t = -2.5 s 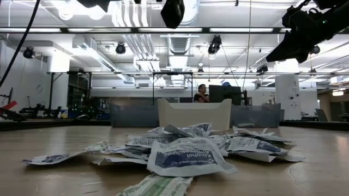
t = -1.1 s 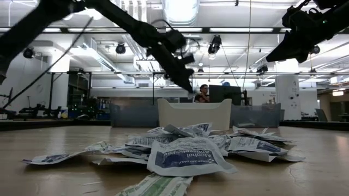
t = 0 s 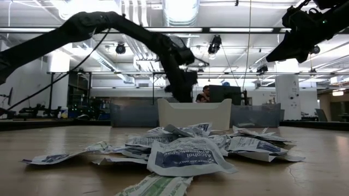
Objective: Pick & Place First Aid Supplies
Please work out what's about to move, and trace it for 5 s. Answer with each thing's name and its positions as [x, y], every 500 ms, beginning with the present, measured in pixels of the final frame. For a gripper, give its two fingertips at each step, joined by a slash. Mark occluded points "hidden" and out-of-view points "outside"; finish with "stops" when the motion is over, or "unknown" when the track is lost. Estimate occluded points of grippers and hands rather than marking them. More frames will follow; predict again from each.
blue and white alcohol pad packet: [57, 158] [57, 158] [57, 158] [57, 158] [57, 158] [57, 158] [57, 158] [57, 158] [52, 153] [65, 120] [115, 55]
robot's left gripper: [187, 105]/[190, 105] [184, 68]/[187, 66] [174, 56]/[177, 52] [148, 66]/[150, 64] [125, 77]/[129, 70] [94, 96]/[101, 84] [76, 122]/[84, 114] [54, 162]/[59, 162] [45, 176]/[48, 182] [36, 168]/[36, 169] [96, 87]/[96, 87]

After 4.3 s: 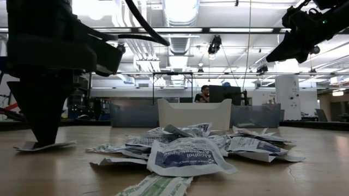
blue and white alcohol pad packet: [45, 146] [95, 81] [135, 29] hidden hidden [198, 51] [194, 81] hidden hidden hidden hidden
robot's left gripper: [35, 170]/[35, 172] [57, 130]/[57, 130] [161, 3]/[161, 3] outside outside [195, 49]/[195, 49] [194, 84]/[194, 84] [190, 104]/[190, 104] [188, 104]/[190, 105] [188, 78]/[192, 80] [192, 64]/[196, 63]

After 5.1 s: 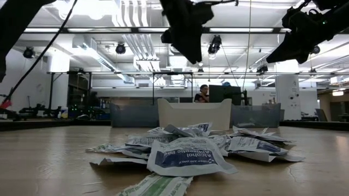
blue and white alcohol pad packet: [195, 130] [195, 130] [195, 130] [195, 130] [195, 130] [195, 130] [192, 130] [187, 131] [182, 130] [188, 109] [207, 65]
robot's left gripper: [194, 62]/[199, 60] [178, 66]/[182, 65] [146, 89]/[145, 89] [179, 102]/[172, 106] [194, 102]/[192, 105] [192, 116]/[188, 121] [186, 130]/[182, 136] [180, 137]/[177, 141] [178, 140]/[178, 140] [194, 108]/[194, 108] [220, 40]/[220, 40]

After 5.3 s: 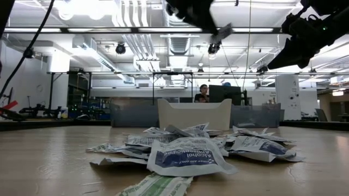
blue and white alcohol pad packet: [221, 34] [198, 62] [192, 79] hidden hidden hidden hidden hidden hidden hidden hidden
robot's left gripper: [216, 30]/[216, 30] [194, 61]/[194, 61] [185, 74]/[185, 74] [189, 90]/[189, 90] [187, 101]/[187, 101] [186, 100]/[187, 101] [182, 73]/[185, 73] [187, 44]/[190, 40] [184, 32]/[192, 23] [169, 76]/[178, 69] [186, 75]/[196, 67]
robot's right gripper: [268, 68]/[268, 69] [269, 71]/[269, 71] [257, 46]/[257, 47] [256, 47]/[256, 47] [256, 47]/[256, 48] [256, 47]/[256, 48] [256, 47]/[256, 48] [258, 51]/[258, 52] [261, 50]/[261, 51] [263, 40]/[262, 41] [282, 28]/[281, 29]

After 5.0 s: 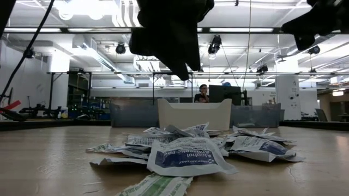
white packet with printed text: [181, 132] [181, 132] [181, 132] [181, 132] [182, 132] [183, 132] [186, 132] [192, 131] [196, 131] stops
robot's left gripper: [186, 75]/[196, 67] [176, 98]/[186, 92] [167, 100]/[184, 91] [157, 129]/[177, 119] [165, 127]/[185, 117] [167, 130]/[186, 121] [169, 130]/[183, 124] [174, 132]/[176, 131] [175, 134]/[175, 134] [172, 134]/[180, 130] [183, 128]/[194, 122]

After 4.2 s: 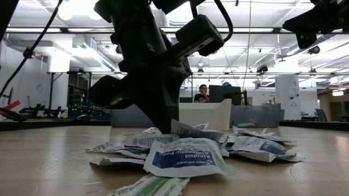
white packet with printed text: [196, 131] [196, 133] [196, 134] [196, 136] [196, 137] [197, 138] [199, 138] [201, 138] [206, 138] [211, 138] [211, 137]
green and white bandage wrapper: [154, 187] [155, 187] [155, 187] [156, 187] [164, 188] [164, 188] [164, 188] [164, 188] [166, 189] stops
white packet with barcode: [152, 142] [151, 142] [151, 142] [151, 142] [150, 143] [150, 143] [150, 143] [149, 143] [147, 143] [144, 144] [147, 144]
blue and white alcohol pad packet: [259, 145] [259, 145] [259, 145] [259, 145] [259, 145] [259, 145] [259, 145] [260, 145] [265, 146] [269, 147] [271, 147]
robot's left gripper: [174, 135]/[176, 134] [171, 134]/[181, 129] [184, 128]/[194, 123] [183, 131]/[193, 125] [179, 135]/[189, 129] [184, 133]/[194, 126] [192, 131]/[202, 124] [189, 133]/[199, 126] [189, 132]/[198, 126] [192, 149]/[202, 142] [208, 135]/[208, 135]

